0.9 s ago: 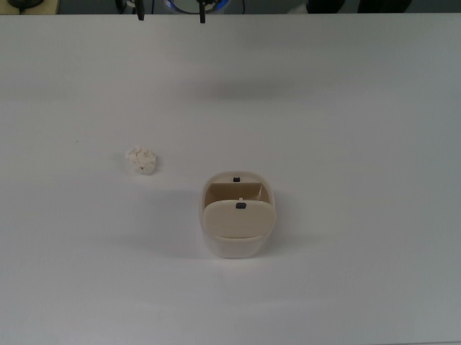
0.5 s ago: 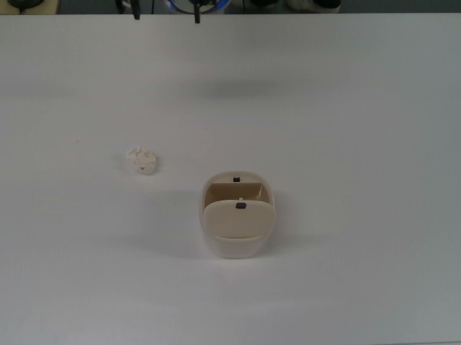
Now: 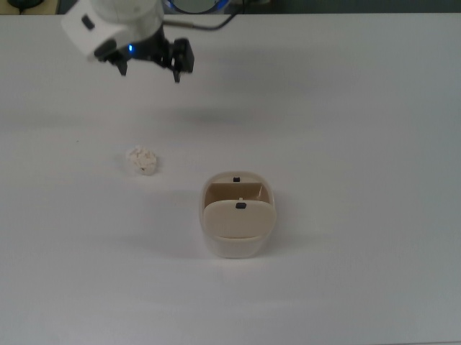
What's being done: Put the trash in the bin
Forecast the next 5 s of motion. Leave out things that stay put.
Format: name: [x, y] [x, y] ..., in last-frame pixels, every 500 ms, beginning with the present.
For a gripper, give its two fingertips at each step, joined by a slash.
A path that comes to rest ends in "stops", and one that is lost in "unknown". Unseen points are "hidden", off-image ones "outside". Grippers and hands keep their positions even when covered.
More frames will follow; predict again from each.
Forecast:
crumpled white paper ball: [142, 160] [142, 160] [142, 160] [142, 160] [140, 158] [158, 145] [212, 147] [240, 185] hidden hidden hidden
gripper: [126, 71]/[175, 78] [117, 124]/[159, 132] [118, 143]/[157, 151] [118, 150]/[158, 158] [126, 160]/[152, 165] [130, 147]/[154, 151] [206, 157]/[241, 155] [225, 198]/[258, 195] [213, 193]/[265, 189] [188, 119]/[238, 117] [174, 55]/[226, 55]

